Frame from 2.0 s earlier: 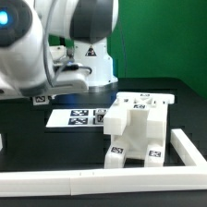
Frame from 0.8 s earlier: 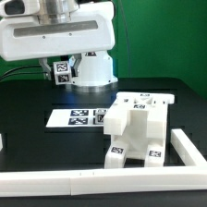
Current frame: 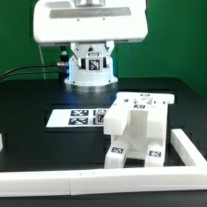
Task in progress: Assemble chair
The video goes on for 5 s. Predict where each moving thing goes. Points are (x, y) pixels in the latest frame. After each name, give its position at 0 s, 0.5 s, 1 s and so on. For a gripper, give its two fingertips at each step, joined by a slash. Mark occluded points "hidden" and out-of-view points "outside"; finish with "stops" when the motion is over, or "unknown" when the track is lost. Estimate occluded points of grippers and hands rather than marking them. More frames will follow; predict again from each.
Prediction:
white cube nut with markers: (94, 62) (134, 71) (147, 78) (158, 86) (158, 94) (157, 97) (157, 97) (157, 97) (157, 97) (158, 97) (160, 97)
gripper: (86, 68)/(101, 67) (118, 76)/(133, 75) (146, 88)/(161, 87) (150, 93)/(165, 92) (150, 101)/(166, 100) (150, 103)/(165, 102) (140, 103)/(174, 102) (144, 96)/(180, 93) (141, 101)/(177, 97) (148, 101)/(172, 98) (154, 100)/(168, 100)

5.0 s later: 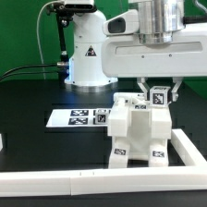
white cube nut with markers: (160, 97) (167, 96) (169, 97) (169, 97) (169, 97) (172, 98) (179, 96) (174, 98) (174, 98) (175, 98) (179, 99)
white chair assembly: (140, 130) (151, 130) (152, 131) (152, 131) (152, 131) (155, 130) (160, 128) (157, 131) (157, 131) (157, 131) (159, 130)
gripper: (154, 100)/(168, 100) (166, 99)/(176, 102) (157, 100)/(180, 103) (151, 101)/(188, 100) (156, 102)/(185, 99) (165, 101)/(180, 101) (176, 99)/(187, 101) (167, 99)/(195, 101) (159, 101)/(197, 98) (164, 104)/(192, 100) (171, 103)/(187, 102)

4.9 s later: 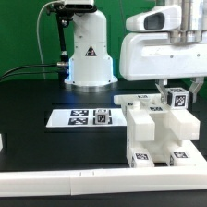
white cube nut with markers: (178, 99) (183, 98) (179, 98) (177, 98) (177, 99) (177, 100) (177, 100) (176, 100) (176, 100) (178, 100) (179, 101)
gripper: (171, 103)/(186, 102) (176, 101)/(192, 103) (176, 101)/(190, 103) (170, 101)/(178, 105) (168, 100)/(182, 107) (163, 100)/(199, 103) (159, 103)/(196, 101) (169, 103)/(186, 102) (172, 102)/(185, 104) (174, 101)/(183, 105) (177, 101)/(181, 105)

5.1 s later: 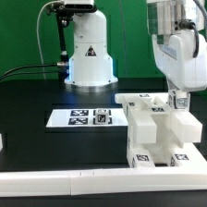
white cube nut with markers: (179, 101) (178, 100) (178, 100) (178, 100) (177, 100) (176, 100) (178, 101) (173, 100) stops
white chair assembly: (159, 131) (159, 132) (159, 132) (159, 132) (159, 131) (158, 131) (159, 130) (155, 131) stops
gripper: (177, 101)/(181, 105) (166, 98)/(190, 107) (161, 100)/(195, 105) (160, 101)/(197, 103) (172, 101)/(186, 103) (173, 100)/(181, 104) (180, 100)/(182, 105) (179, 98)/(183, 108) (177, 93)/(185, 104) (172, 81)/(181, 89) (153, 76)/(168, 82)

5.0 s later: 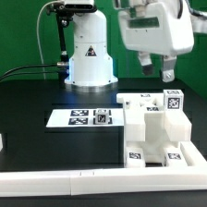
gripper: (153, 76)/(168, 82) (131, 73)/(158, 74) (111, 76)/(144, 73) (108, 77)/(142, 72) (90, 92)/(119, 89) (85, 95)/(114, 91) (83, 96)/(111, 94) (90, 98)/(118, 96) (91, 100)/(119, 98) (80, 100)/(108, 97) (75, 101)/(102, 99)

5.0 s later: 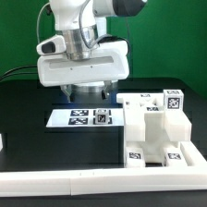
white cube nut with markers: (173, 100) (173, 100) (173, 100) (173, 100) (173, 100) (173, 100) (173, 100) (173, 100) (173, 100) (173, 99) (171, 95)
gripper: (75, 101)/(102, 99) (68, 101)/(96, 97) (56, 117)/(83, 114) (64, 108)/(90, 106) (69, 109)/(96, 107) (86, 109)/(112, 108) (88, 110)/(115, 109) (88, 105)/(114, 103) (77, 111)/(102, 110) (73, 113)/(98, 111) (80, 113)/(105, 112)

